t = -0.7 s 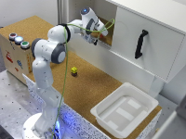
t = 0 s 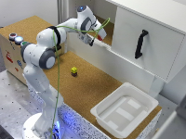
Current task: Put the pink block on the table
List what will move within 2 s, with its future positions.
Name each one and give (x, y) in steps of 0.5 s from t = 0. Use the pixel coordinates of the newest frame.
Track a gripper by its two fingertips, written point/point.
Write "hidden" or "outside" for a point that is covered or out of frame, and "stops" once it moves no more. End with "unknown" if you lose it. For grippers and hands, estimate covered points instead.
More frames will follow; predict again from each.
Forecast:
pink block: (100, 38) (99, 46) (98, 55) (98, 62) (99, 70)
gripper: (101, 35)/(99, 34) (102, 43)/(99, 42) (101, 52)/(97, 50) (100, 61)/(96, 59) (101, 69)/(98, 67)

